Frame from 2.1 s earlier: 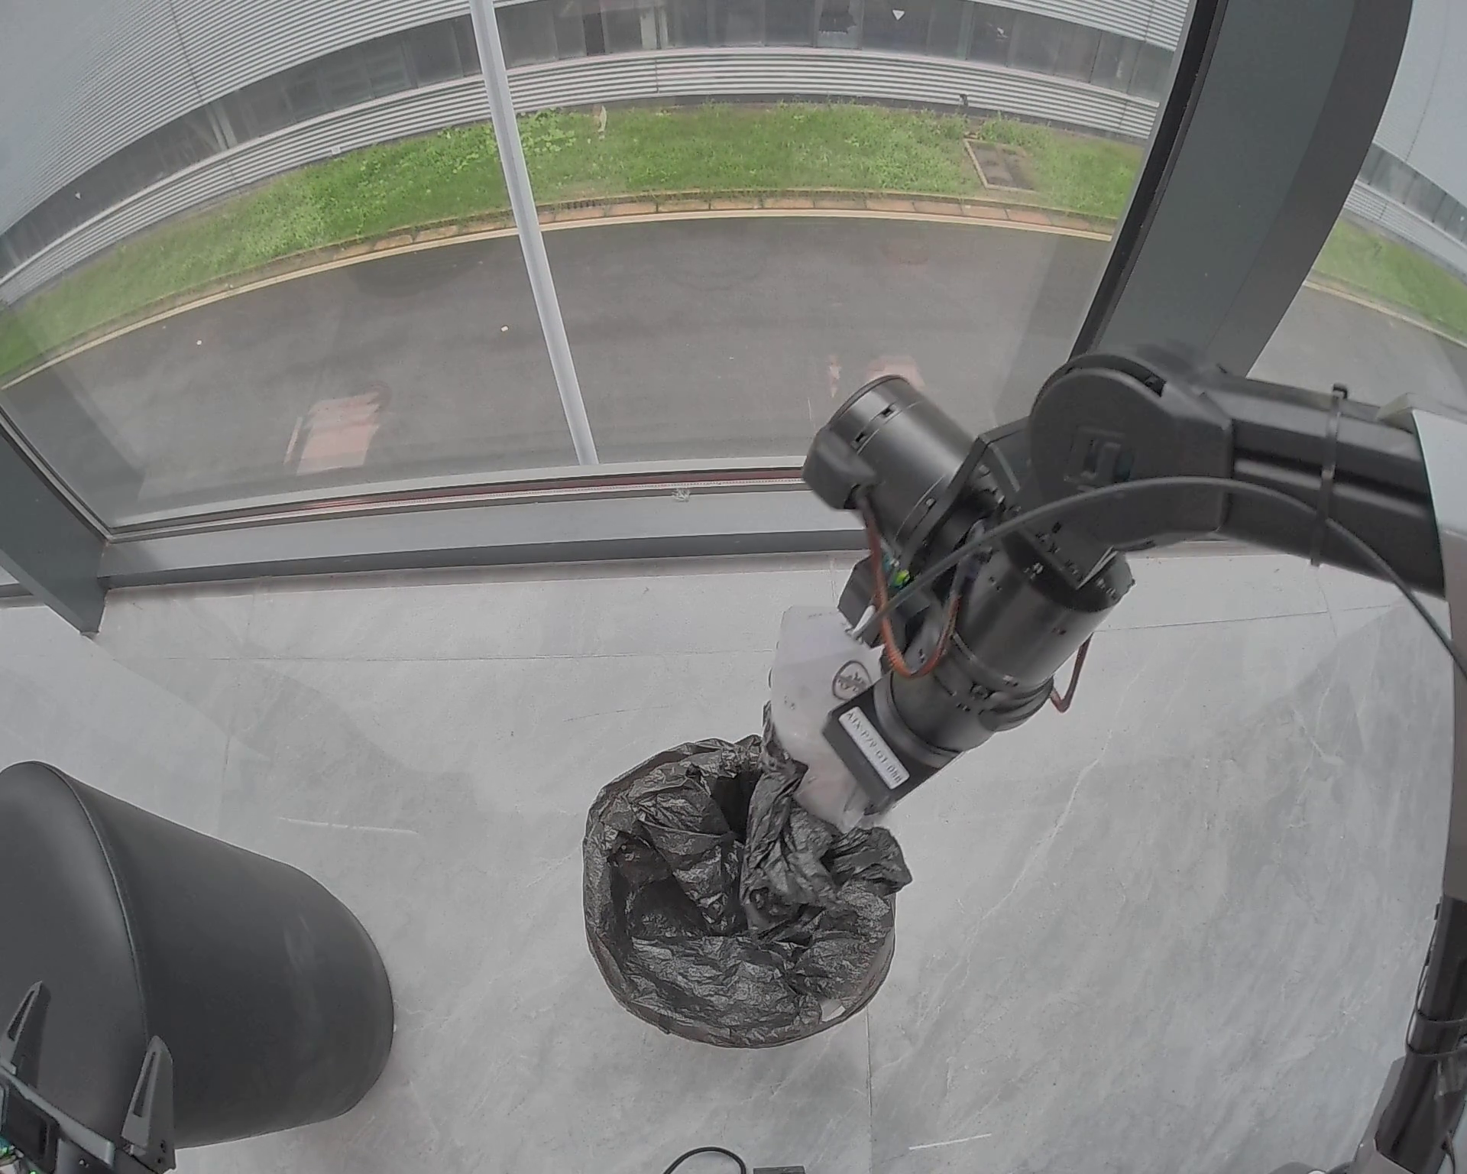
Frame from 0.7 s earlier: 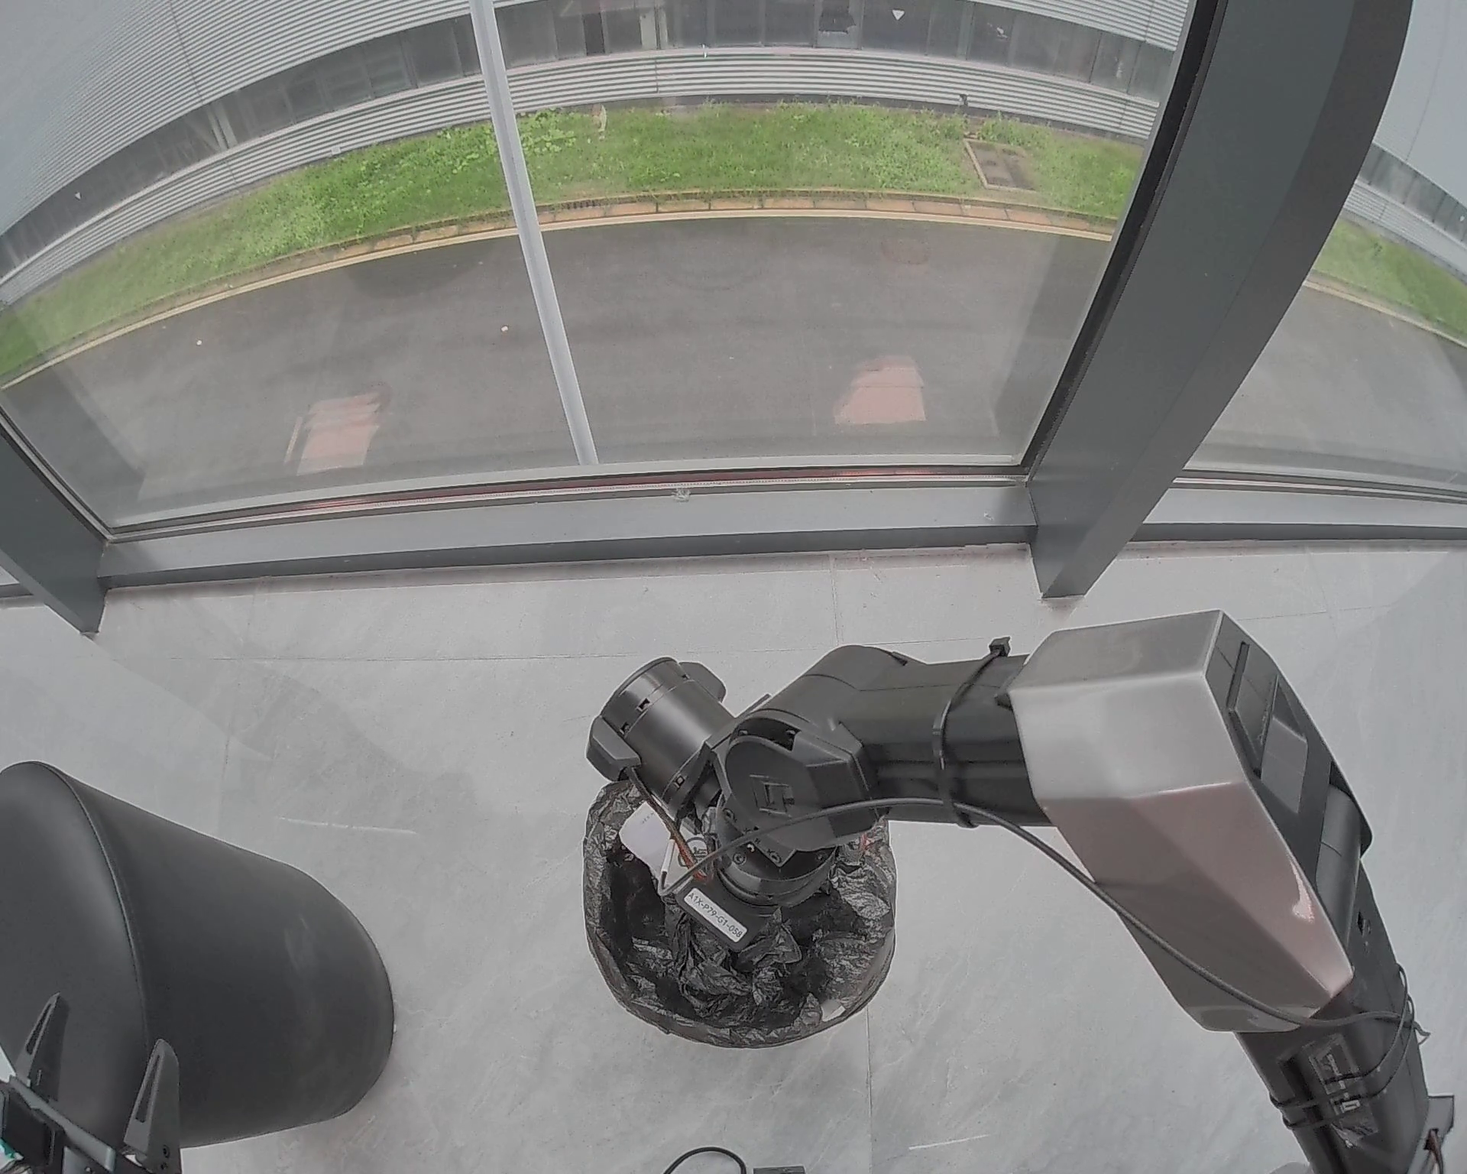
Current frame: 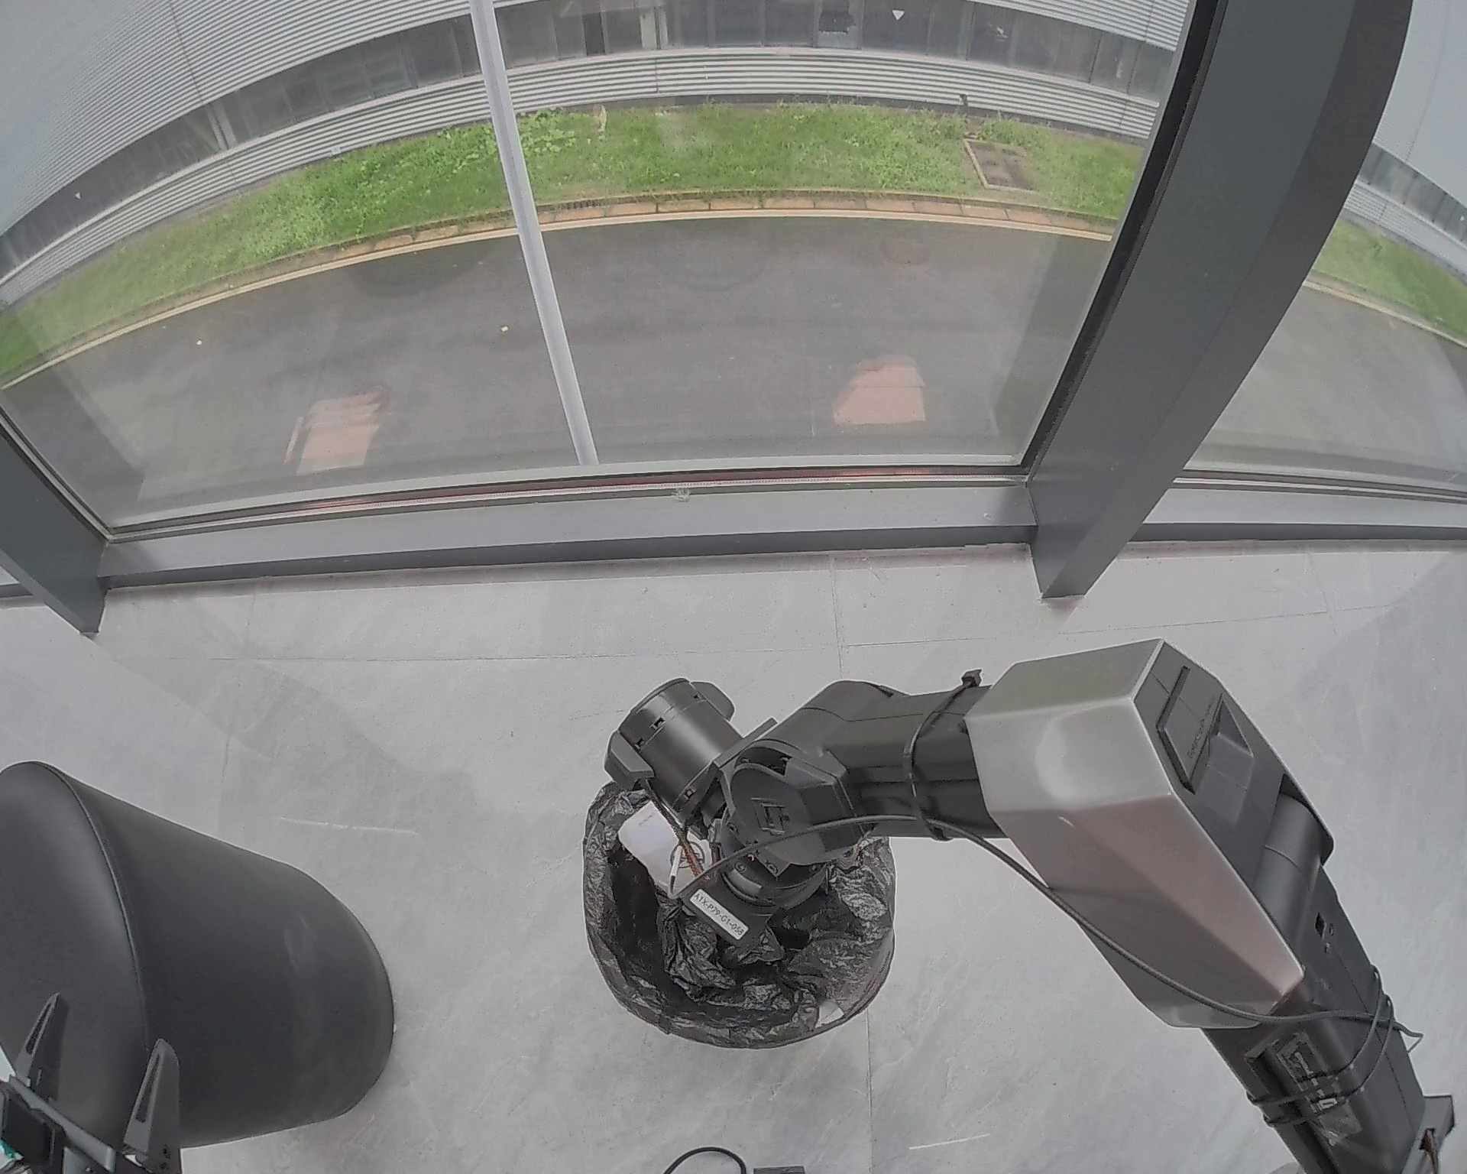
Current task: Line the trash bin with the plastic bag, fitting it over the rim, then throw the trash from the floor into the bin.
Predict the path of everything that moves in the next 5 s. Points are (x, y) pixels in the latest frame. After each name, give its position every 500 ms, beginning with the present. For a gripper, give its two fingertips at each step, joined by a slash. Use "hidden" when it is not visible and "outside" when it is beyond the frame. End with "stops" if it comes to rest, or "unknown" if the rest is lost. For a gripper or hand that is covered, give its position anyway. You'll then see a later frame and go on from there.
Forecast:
white plastic wrapper: (665, 848) (688, 839) (697, 835) (701, 836) (712, 842) (728, 853) (737, 857) stops
robot's right gripper: (739, 898)/(777, 855) (696, 912)/(776, 824) (692, 882)/(764, 801) (716, 839)/(720, 835) (712, 862)/(715, 858) (730, 876)/(733, 873) (745, 896)/(748, 893) (751, 892)/(754, 889) (734, 836)/(737, 833) (741, 688)/(745, 684) (921, 470)/(926, 465)

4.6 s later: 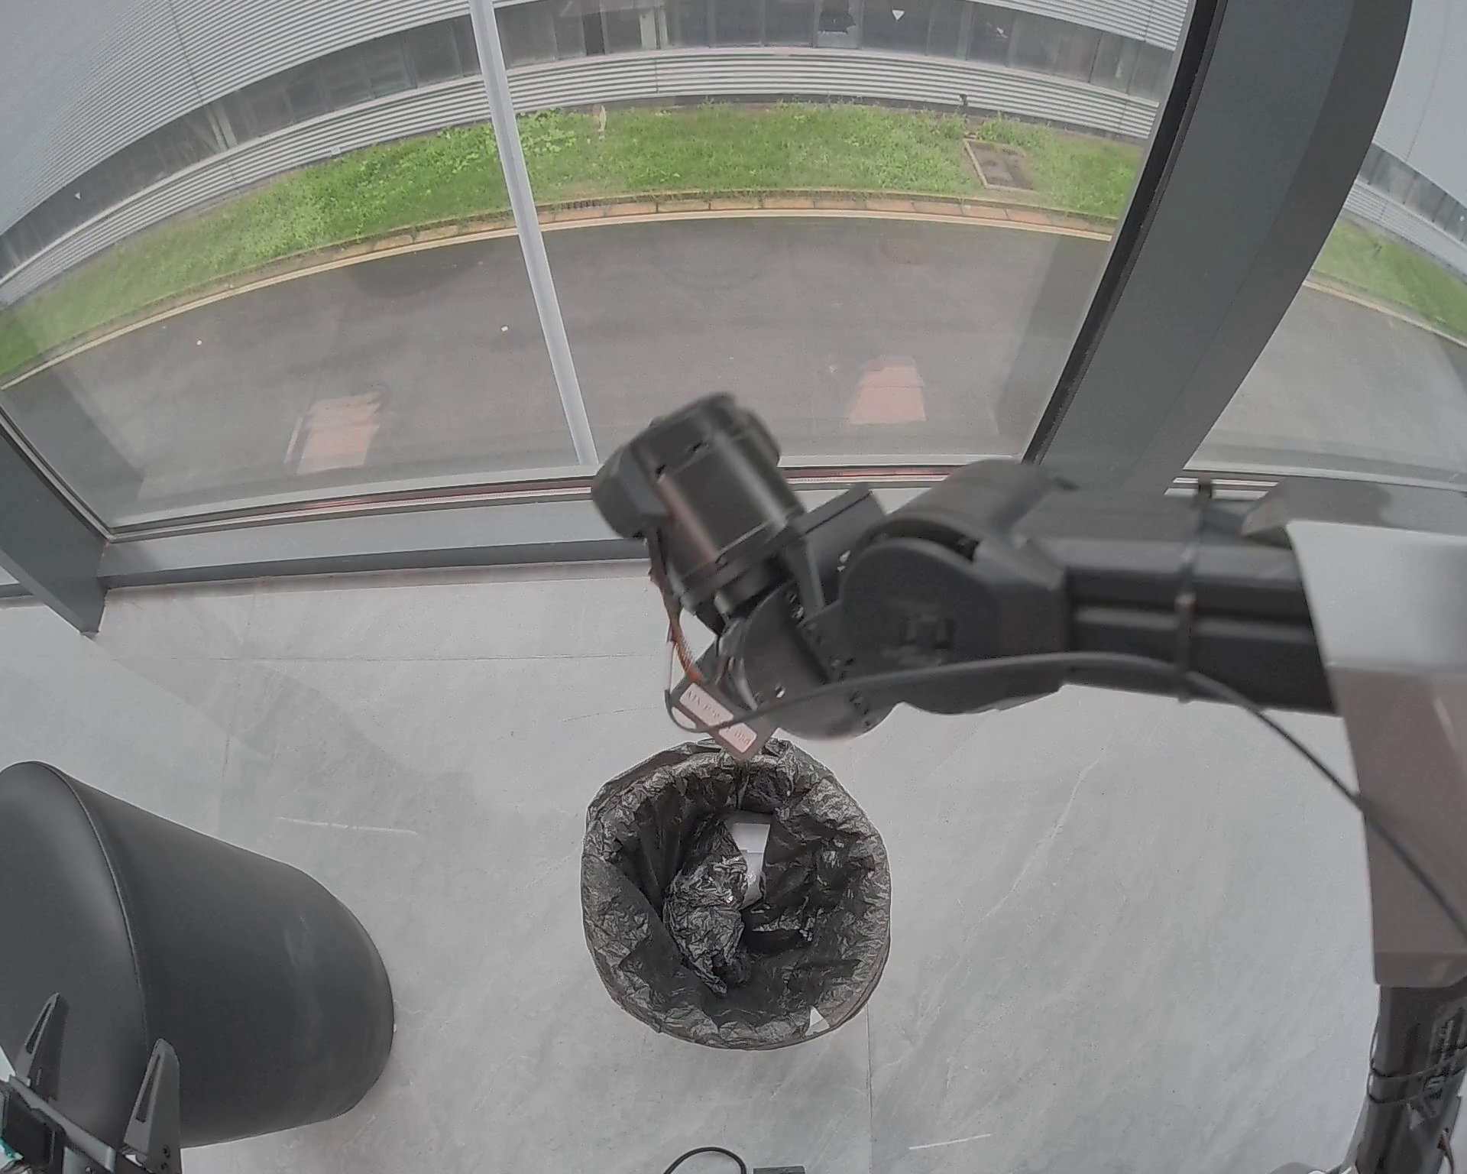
robot's right gripper: (755, 643)/(758, 638) (1005, 440)/(1010, 435) (1448, 439)/(1451, 436) outside outside outside outside outside outside (1460, 925)/(1463, 924) (1460, 925)/(1463, 924)

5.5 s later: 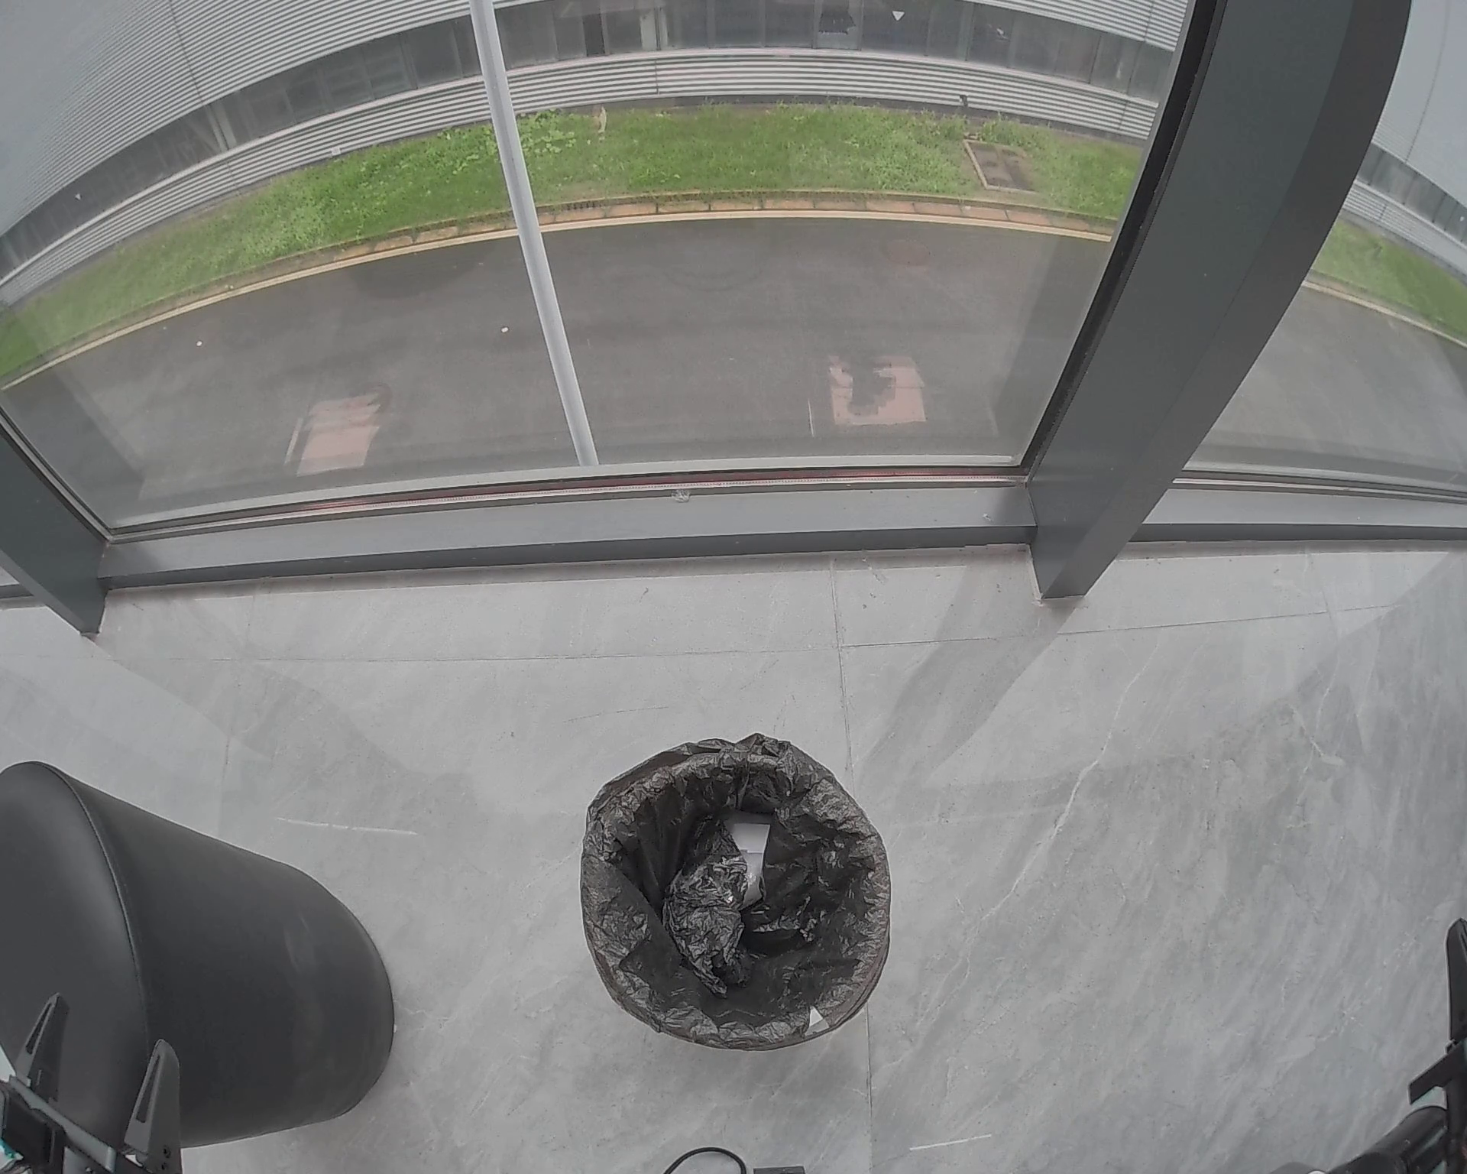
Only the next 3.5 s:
robot's right gripper: (1460, 925)/(1463, 924) (1442, 938)/(1445, 936) (1440, 940)/(1443, 937) (1442, 938)/(1445, 936) (1427, 956)/(1430, 954) stops

